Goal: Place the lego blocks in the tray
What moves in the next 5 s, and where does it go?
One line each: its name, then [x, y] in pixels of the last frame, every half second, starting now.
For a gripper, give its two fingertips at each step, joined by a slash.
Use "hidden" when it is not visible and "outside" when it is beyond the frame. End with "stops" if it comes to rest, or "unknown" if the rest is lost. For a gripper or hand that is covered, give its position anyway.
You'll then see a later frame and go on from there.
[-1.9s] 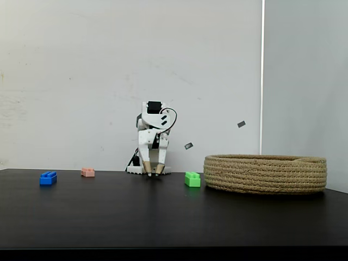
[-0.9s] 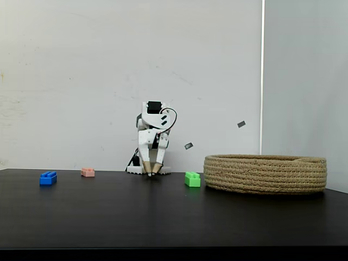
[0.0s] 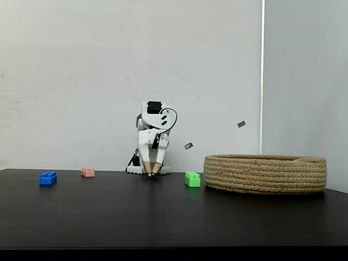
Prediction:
pink lego block: [88, 172] [88, 172] [88, 172] [88, 172] [88, 172] [88, 171] [88, 167] [89, 162] [168, 108] [231, 124] hidden
gripper: [151, 173]/[152, 173] [149, 170]/[152, 170] [122, 144]/[138, 145] [92, 142]/[108, 145] [84, 160]/[102, 162] [79, 167]/[97, 169] [80, 173]/[88, 174] [86, 163]/[91, 164] [161, 111]/[167, 111] [223, 126]/[232, 124] [210, 133]/[237, 130]

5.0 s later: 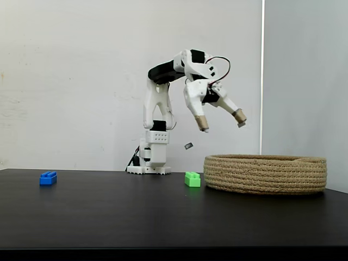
green lego block: [192, 179] [192, 179] [192, 179] [192, 179] [192, 179] [192, 179] [192, 179] [192, 179] [174, 169] [201, 109] hidden
gripper: [210, 133]/[237, 130] [154, 145]/[176, 145] [161, 155]/[181, 154] [169, 163]/[188, 163] [169, 168]/[189, 168] [173, 171]/[192, 171] [174, 177]/[192, 177] [181, 183]/[190, 182] [168, 171]/[174, 171] [196, 121]/[201, 120] [235, 125]/[252, 121]

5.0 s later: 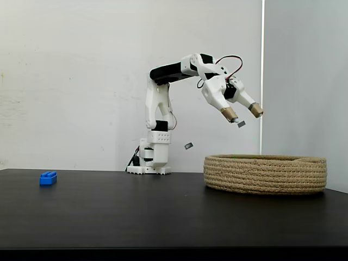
blue lego block: [48, 178] [48, 178] [48, 178] [48, 178] [48, 178] [36, 178] [53, 164] [140, 127] [205, 130] [229, 155] hidden
gripper: [235, 125]/[252, 121] [165, 122]/[186, 121] [77, 138]/[97, 143] [48, 155]/[69, 159] [39, 174]/[60, 178] [38, 181]/[46, 182] [48, 175]/[54, 176] [125, 120]/[131, 120] [220, 126]/[225, 125] [210, 131]/[231, 127] [150, 135]/[157, 134]

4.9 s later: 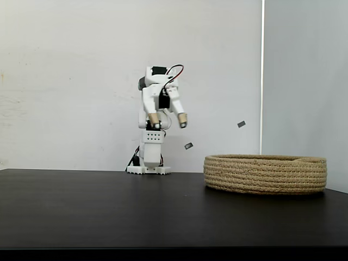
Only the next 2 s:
gripper: [161, 129]/[177, 128] [147, 164]/[147, 164] [151, 170]/[151, 170] [150, 173]/[151, 173] unknown

